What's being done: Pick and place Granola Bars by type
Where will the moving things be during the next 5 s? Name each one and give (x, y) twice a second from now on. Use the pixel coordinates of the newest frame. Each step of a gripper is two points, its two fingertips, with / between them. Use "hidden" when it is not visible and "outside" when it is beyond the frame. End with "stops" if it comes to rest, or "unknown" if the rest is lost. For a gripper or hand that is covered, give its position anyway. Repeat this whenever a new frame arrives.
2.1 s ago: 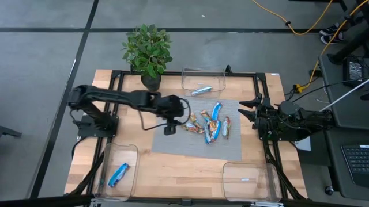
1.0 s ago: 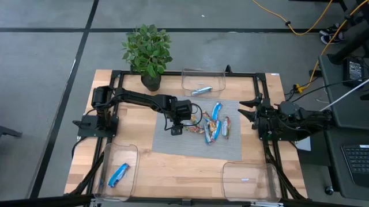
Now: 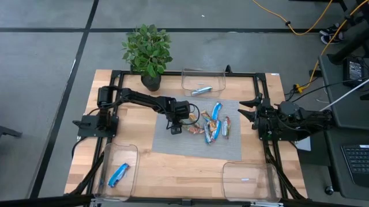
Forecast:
gold and blue granola bar with red ends: (192, 128) (190, 130) (190, 132) (196, 126) (201, 111) (205, 101) (207, 95) (205, 92) (203, 93) stops
robot's left gripper: (180, 122)/(181, 128) (182, 125)/(182, 126) (181, 127)/(181, 128) (192, 121)/(192, 122) (193, 103)/(194, 104) (197, 96)/(197, 97) (199, 90)/(200, 91) (199, 86)/(199, 87) stops
robot's right gripper: (238, 110)/(239, 103) (238, 110)/(239, 103) (238, 110)/(239, 103) (239, 109)/(240, 102) (241, 106)/(242, 99) (240, 103)/(241, 94) (222, 104)/(226, 88) (209, 111)/(209, 93) (207, 106)/(207, 97) (207, 101)/(207, 100) (207, 102)/(207, 98)

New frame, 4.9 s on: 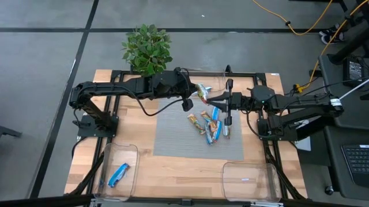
gold and blue granola bar with red ends: (202, 93) (203, 93) (204, 93) (205, 92) (204, 92) (208, 95) (214, 97) (227, 125) (238, 154) (244, 171) (245, 179)
robot's left gripper: (199, 86)/(199, 87) (199, 86)/(199, 87) (199, 86)/(199, 87) (199, 86)/(199, 87) (199, 86)/(199, 88) (196, 87)/(197, 90) (187, 80)/(190, 86) (183, 82)/(186, 88) (181, 84)/(183, 90) (180, 86)/(181, 91) (180, 89)/(181, 95)
robot's right gripper: (207, 102)/(207, 100) (206, 106)/(207, 95) (207, 103)/(210, 91) (207, 100)/(210, 90) (207, 100)/(207, 99) (212, 98)/(212, 97) (220, 105)/(220, 104) (235, 129)/(235, 129) (246, 157)/(245, 156) (249, 175)/(249, 175) (249, 182)/(249, 181)

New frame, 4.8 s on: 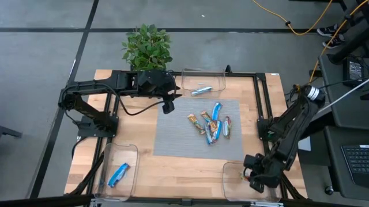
gold and blue granola bar with red ends: (246, 176) (244, 183) (233, 184) stops
gold and blue granola bar: (196, 124) (196, 124) (196, 124) (196, 124) (196, 124) (196, 124) (196, 124) (196, 124) (196, 124) (196, 124) (202, 117)
robot's left gripper: (180, 88)/(182, 94) (179, 93)/(180, 98) (179, 96)/(180, 102) (182, 98)/(183, 104) (190, 114)/(190, 119) (193, 119)/(193, 125) (194, 109)/(195, 119) (197, 115)/(197, 125) (198, 118)/(197, 127) (197, 120)/(196, 127) (196, 123)/(196, 125)
robot's right gripper: (249, 180)/(249, 179) (248, 186)/(249, 184) (250, 182)/(252, 177) (241, 167)/(242, 161) (231, 137)/(231, 131) (229, 119)/(230, 113) (226, 117)/(227, 111) (226, 114)/(227, 108) stops

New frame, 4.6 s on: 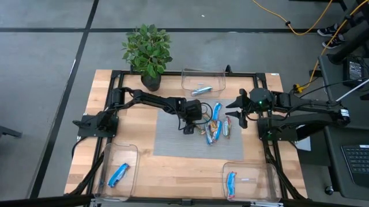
gold and blue granola bar: (197, 124) (203, 115) (209, 106) (214, 98) (214, 95) (216, 92) (215, 91) (215, 91) (214, 91) (214, 89) (212, 86)
robot's left gripper: (197, 121)/(196, 126) (197, 123)/(197, 124) (208, 111)/(208, 112) (210, 97)/(210, 98) (211, 95)/(211, 96) (212, 89)/(212, 90) (214, 89)/(214, 90) (216, 91)/(216, 92) (216, 91)/(216, 92) (214, 91)/(215, 97) (204, 88)/(206, 97)
robot's right gripper: (226, 114)/(226, 108) (226, 114)/(226, 108) (226, 113)/(226, 108) (224, 107)/(224, 101) (221, 102)/(221, 91) (219, 104)/(219, 91) (218, 102)/(218, 92) (218, 100)/(218, 94) (218, 97)/(218, 95) (218, 97)/(218, 94) (218, 93)/(218, 91)

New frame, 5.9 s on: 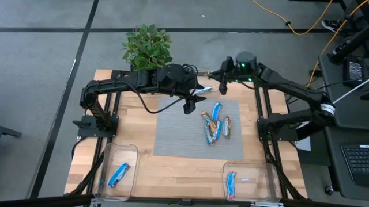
gold and blue granola bar: (202, 74) hidden hidden hidden hidden hidden (209, 87) stops
robot's left gripper: (204, 88)/(206, 98) (204, 88)/(206, 98) (204, 88)/(205, 98) (204, 88)/(205, 98) (204, 88)/(206, 98) (204, 88)/(206, 98) (203, 92)/(204, 101) (199, 100)/(199, 109) (200, 113)/(200, 121) (207, 126)/(202, 133) (213, 130)/(208, 136)
robot's right gripper: (209, 76)/(209, 75) (205, 78)/(206, 77) (207, 83)/(208, 82) (208, 84)/(208, 83) (208, 84)/(208, 83) (207, 84)/(209, 81) (210, 78)/(212, 75) (221, 91)/(223, 86) (231, 105)/(232, 101) stops

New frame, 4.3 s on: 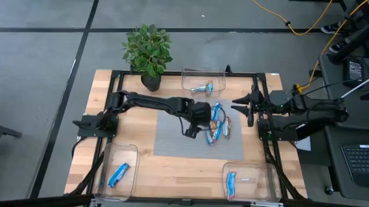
robot's left gripper: (204, 121)/(202, 129) (213, 130)/(207, 136) (211, 131)/(206, 137) (209, 133)/(206, 136) (208, 135)/(207, 135) (211, 132)/(211, 132) (212, 127)/(212, 127) (211, 128)/(209, 132) (212, 127)/(209, 133) (212, 129)/(209, 134) (211, 131)/(209, 135)

